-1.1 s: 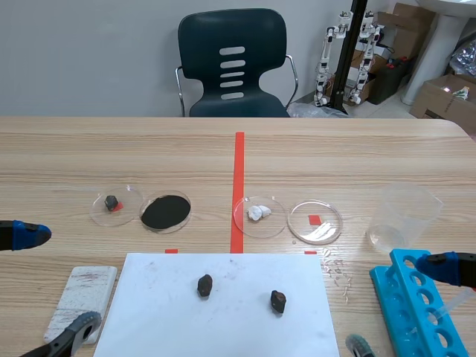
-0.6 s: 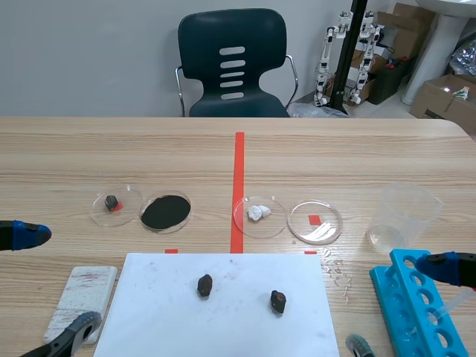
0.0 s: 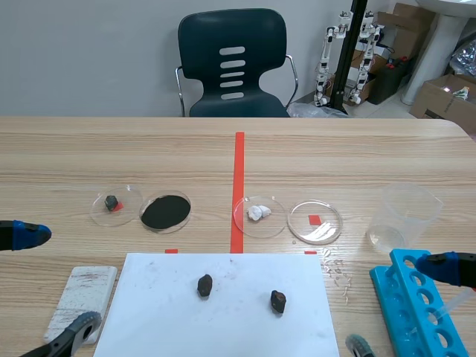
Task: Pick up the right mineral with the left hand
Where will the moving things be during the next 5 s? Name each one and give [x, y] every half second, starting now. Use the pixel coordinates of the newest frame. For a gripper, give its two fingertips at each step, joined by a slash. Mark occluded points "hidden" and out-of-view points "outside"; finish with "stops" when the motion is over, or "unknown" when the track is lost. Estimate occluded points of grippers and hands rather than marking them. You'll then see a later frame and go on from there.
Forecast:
robot's left gripper: [45, 245]/[88, 319] [58, 238]/[103, 308] [156, 272]/[206, 335] [194, 255]/[259, 293] [208, 277]/[273, 300] [226, 280]/[288, 303] [239, 284]/[299, 314] [243, 283]/[302, 313] [255, 289]/[292, 309] [267, 297]/[279, 303] [269, 295]/[278, 300]

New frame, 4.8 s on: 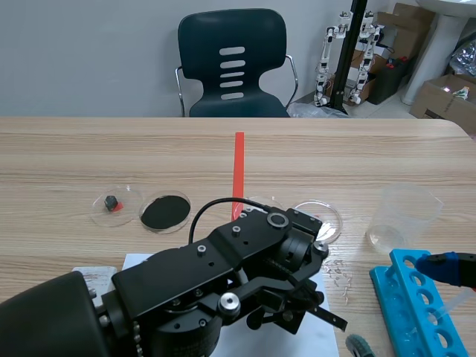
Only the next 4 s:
dark brown mineral: hidden hidden [182, 232] [133, 244] [90, 240] [82, 239] stops
robot's left gripper: [269, 297]/[278, 302] [264, 258]/[274, 262] [181, 234]/[192, 240] [142, 248]/[153, 258] [81, 245]/[92, 256] stops

